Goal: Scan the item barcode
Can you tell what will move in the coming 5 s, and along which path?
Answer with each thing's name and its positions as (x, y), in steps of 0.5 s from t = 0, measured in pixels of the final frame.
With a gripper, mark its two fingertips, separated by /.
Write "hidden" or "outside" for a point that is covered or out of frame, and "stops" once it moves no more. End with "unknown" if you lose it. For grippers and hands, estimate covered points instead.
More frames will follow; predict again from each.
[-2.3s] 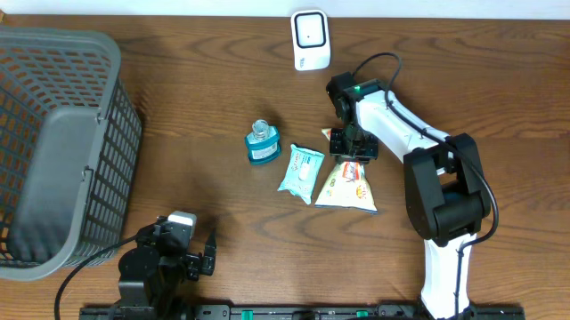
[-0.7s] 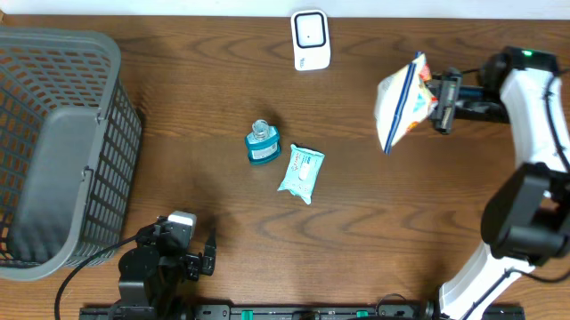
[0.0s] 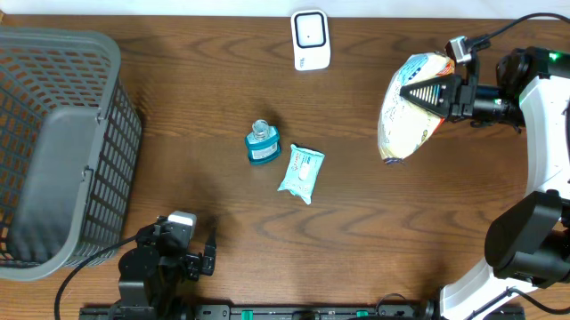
white and yellow snack bag: (412, 105) (414, 134) (415, 113) (424, 102) (432, 104) (419, 102) (398, 122) (376, 146) (357, 159) (345, 164) (346, 162)
robot's right gripper: (401, 92)/(400, 93) (409, 135)/(409, 138) (406, 130)/(406, 133) (418, 87)/(417, 90) (422, 93)/(422, 93) (399, 89)/(399, 88) (404, 93)/(404, 95) (405, 125)/(406, 126) (347, 138)/(384, 147) (325, 162)/(367, 158) (317, 171)/(348, 176)

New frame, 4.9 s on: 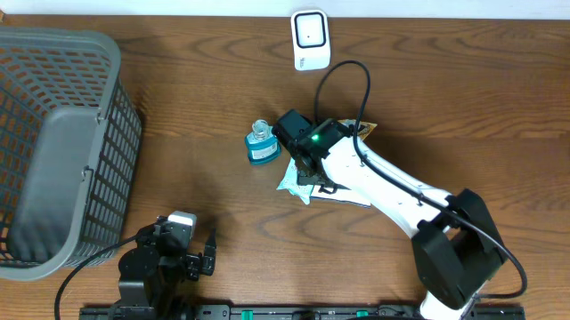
white and yellow snack bag: (346, 163) (346, 160) (357, 151) (369, 142) (369, 124) (361, 97) (312, 58) (303, 13) (295, 11) hidden hidden
robot's right gripper: (314, 174)/(347, 177) (328, 181)/(346, 183) (340, 180)/(341, 180) (358, 151)/(358, 151) (360, 142)/(360, 142) (370, 138)/(370, 138) (316, 78)/(316, 77) (305, 37)/(305, 36) (300, 35)/(301, 35) (340, 38)/(341, 38) (526, 97)/(527, 97)

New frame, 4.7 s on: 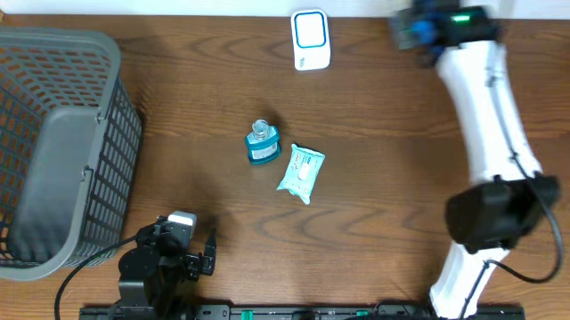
blue mouthwash bottle: (262, 144) (262, 144) (262, 144) (262, 144) (262, 144) (263, 144) (268, 144) (273, 144) (285, 135) (318, 90) (316, 43)
robot's right gripper: (434, 22)/(434, 22) (538, 138)/(538, 138) (544, 80)/outside (318, 81)/(358, 83) (251, 109)/(296, 99) (239, 129)/(281, 116) (246, 144)/(281, 131) (253, 143)/(276, 133) (266, 128)/(291, 117) (312, 82)/(339, 80) (308, 18)/(335, 10)

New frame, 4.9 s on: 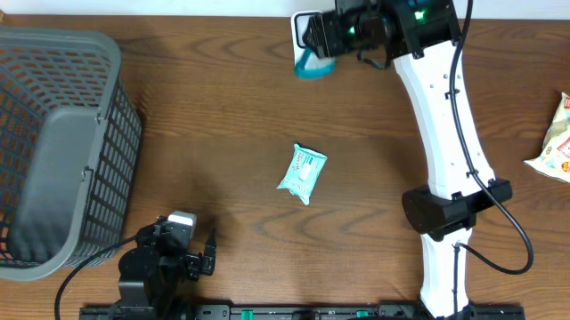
blue mouthwash bottle: (318, 53) (308, 2) (306, 10) (304, 19) (311, 24) (332, 24) (357, 11) (392, 15) (449, 47) (507, 79) (542, 100)
robot's right gripper: (307, 33)/(335, 26) outside outside (311, 23)/(311, 7) (310, 19)/outside (343, 23)/(342, 0) outside outside outside outside/(561, 0) (558, 80)/outside

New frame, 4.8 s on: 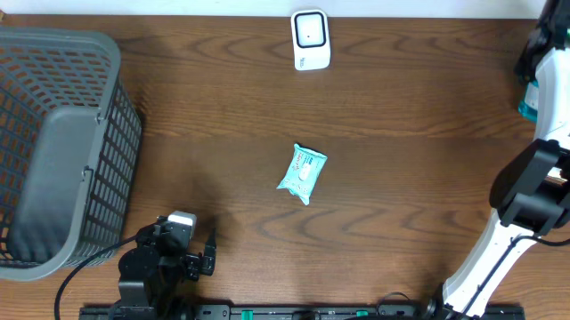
light teal wipes packet: (303, 173) (303, 173) (303, 173) (303, 173) (303, 173) (303, 173) (303, 173) (303, 173) (303, 173) (308, 177) (322, 193)
robot's right gripper: (544, 65)/outside (562, 69)/outside (438, 34)/(478, 63) (309, 92)/(355, 101) (305, 105)/(356, 108) (302, 127)/(350, 128) (299, 143)/(340, 153) (304, 163)/(330, 174) (302, 172)/(322, 181) (309, 170)/(317, 175) (327, 190)/(327, 190)

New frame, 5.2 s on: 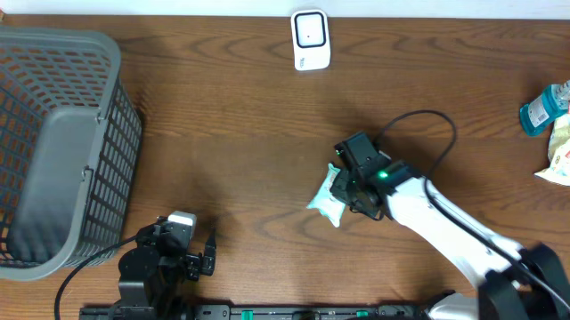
light teal wipes packet: (333, 196) (338, 196) (338, 196) (338, 196) (338, 196) (328, 192) (307, 183) (301, 177) stops
robot's right gripper: (342, 191)/(347, 194) (331, 180)/(360, 192) (321, 182)/(341, 188) (318, 187)/(334, 189) (322, 186)/(336, 188) (327, 185)/(327, 185) (296, 166)/(296, 166) (276, 168)/(283, 168) (283, 182)/(325, 172) (294, 192)/(334, 174) (286, 206)/(318, 180)

